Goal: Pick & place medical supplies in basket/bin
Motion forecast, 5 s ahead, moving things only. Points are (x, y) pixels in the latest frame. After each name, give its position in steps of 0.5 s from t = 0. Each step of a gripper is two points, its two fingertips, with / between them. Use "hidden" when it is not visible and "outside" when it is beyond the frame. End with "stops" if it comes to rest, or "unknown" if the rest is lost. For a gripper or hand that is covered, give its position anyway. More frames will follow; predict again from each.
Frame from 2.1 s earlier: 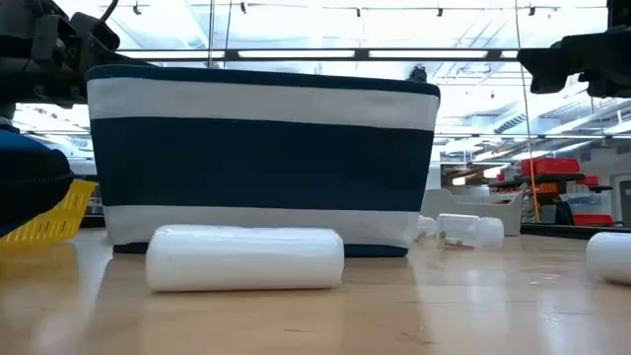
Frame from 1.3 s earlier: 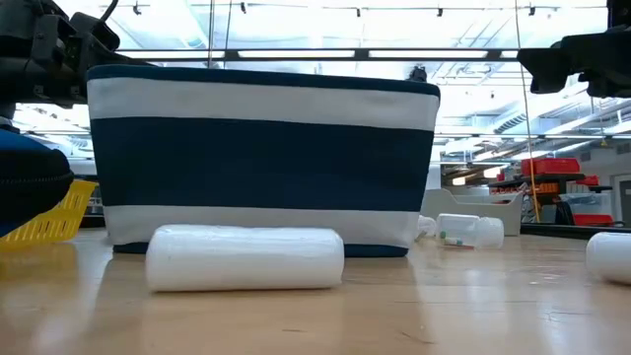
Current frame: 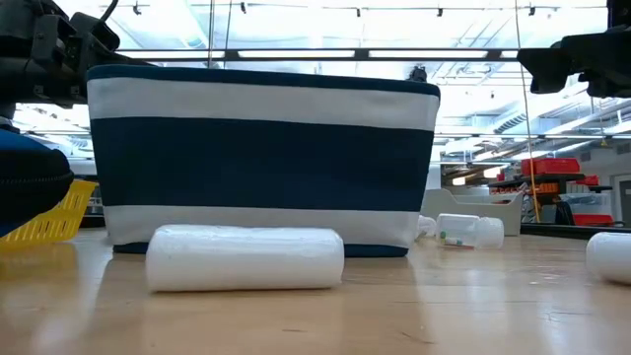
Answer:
robot's left gripper: (179, 95)/(161, 76) (179, 95)/(161, 76) (179, 95)/(161, 76) (179, 94)/(161, 76) (179, 93)/(162, 73) (181, 89)/(167, 64) (184, 92)/(175, 74) (190, 117)/(184, 111) (194, 116)/(190, 113) (196, 125)/(191, 122) (196, 128)/(191, 124)
robot's right gripper: (561, 33)/(517, 45) (561, 33)/(517, 45) (567, 14)/(518, 47) outside/(520, 28) (513, 41)/(494, 69) (492, 73)/(493, 92) (491, 84)/(493, 104) (486, 112)/(485, 127) (471, 156)/(473, 154) (496, 195)/(472, 181) (498, 221)/(466, 204)

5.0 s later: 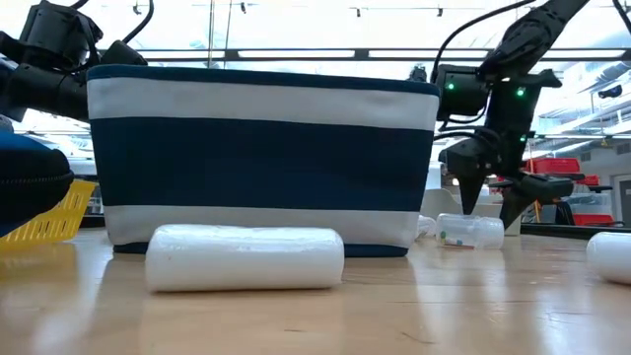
white wrapped gauze roll: hidden hidden (467, 212) (465, 200) (461, 180) (465, 190) hidden hidden hidden hidden hidden
robot's right gripper: (497, 221)/(465, 205) (494, 230)/(469, 219) (475, 222)/(472, 221) (445, 162)/(444, 160) (459, 165)/(458, 164) (463, 185)/(462, 184) (463, 190)/(462, 180) (471, 186)/(467, 176) (485, 169)/(476, 167) (502, 149)/(489, 159) (526, 105)/(509, 136)

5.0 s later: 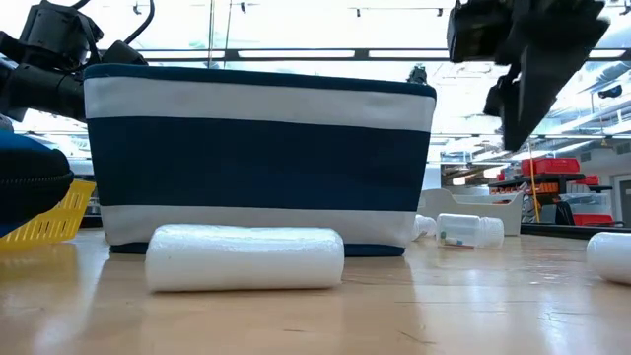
white wrapped gauze roll: (619, 258) (619, 258) (619, 258) (619, 258) (619, 258) (624, 259) (627, 259) (595, 226) (513, 146) (349, 2) hidden
robot's right gripper: (526, 105)/(509, 136) (540, 31)/(513, 96) outside/(528, 42) outside outside outside outside outside (427, 111)/(424, 115) outside outside

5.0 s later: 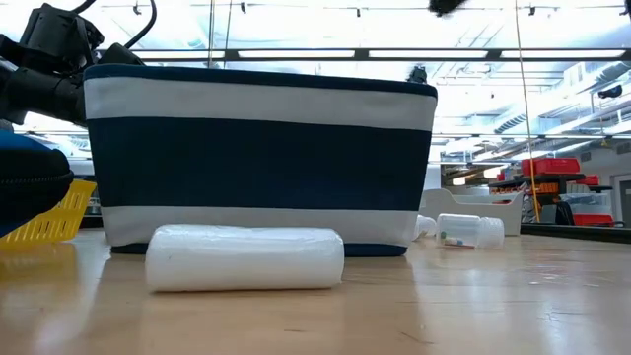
white wrapped gauze roll: hidden (374, 19) hidden hidden hidden (439, 170) (447, 179) (458, 192) hidden hidden hidden
robot's left gripper: (194, 136)/(185, 130) (194, 137)/(185, 131) (193, 137)/(185, 131) (193, 139)/(185, 132) (192, 140)/(185, 133) (192, 141)/(185, 133) (192, 141)/(185, 133) (192, 140)/(185, 133) (192, 140)/(185, 133) (192, 140)/(185, 133) (196, 113)/(182, 102)
robot's right gripper: outside outside (369, 54)/(372, 54) (393, 98)/(396, 97) (438, 126)/(441, 124) (435, 154)/(438, 153) (444, 178)/(446, 177) (452, 187)/(454, 186) (447, 188)/(458, 185) (425, 173)/(435, 169) (398, 107)/(406, 106)

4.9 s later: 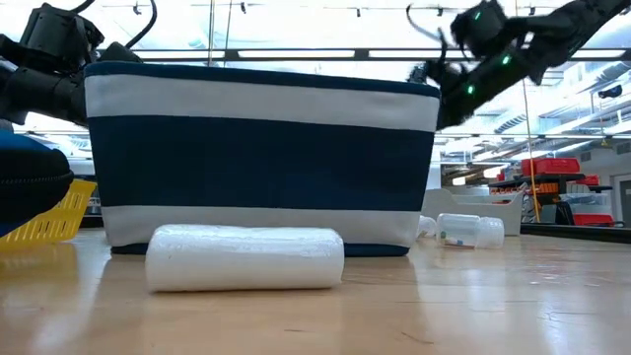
white wrapped gauze roll: (245, 258) (245, 258) (245, 258) (245, 258) (245, 258) (245, 258) (245, 258) (245, 264) (210, 224) (89, 49) hidden
robot's left gripper: (195, 131)/(184, 123) (188, 77)/(158, 59) (182, 71)/(152, 58) (174, 67)/(143, 58) (175, 63)/(148, 55) (176, 64)/(150, 57) (177, 64)/(151, 57) (177, 64)/(151, 57) (177, 70)/(151, 62) stops
robot's right gripper: (403, 122)/(411, 119) (404, 49)/(400, 57) (385, 28)/(371, 48) outside (301, 67)/(280, 114) (288, 187)/(272, 197) (281, 273)/(268, 256) (279, 280)/(276, 276) (220, 243)/(219, 240) outside outside

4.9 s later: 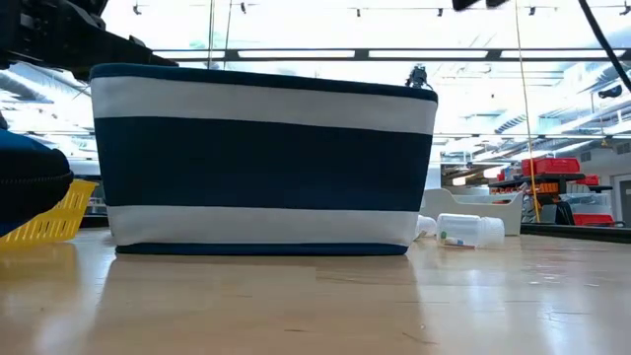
white wrapped gauze roll: hidden hidden (385, 67) hidden (432, 179) (442, 187) (454, 196) hidden hidden hidden hidden
robot's left gripper: (179, 69)/(153, 59) (180, 74)/(154, 65) (185, 62)/(162, 51) (190, 54)/(174, 45) (194, 63)/(189, 59) (198, 78)/(197, 76) stops
robot's right gripper: outside outside (382, 69)/(385, 70) (412, 124)/(415, 123) (440, 157)/(443, 155) (449, 184)/(452, 183) (454, 198)/(457, 197) (454, 200)/(457, 198) (448, 199)/(457, 195) (440, 196)/(453, 189) (416, 161)/(428, 155)

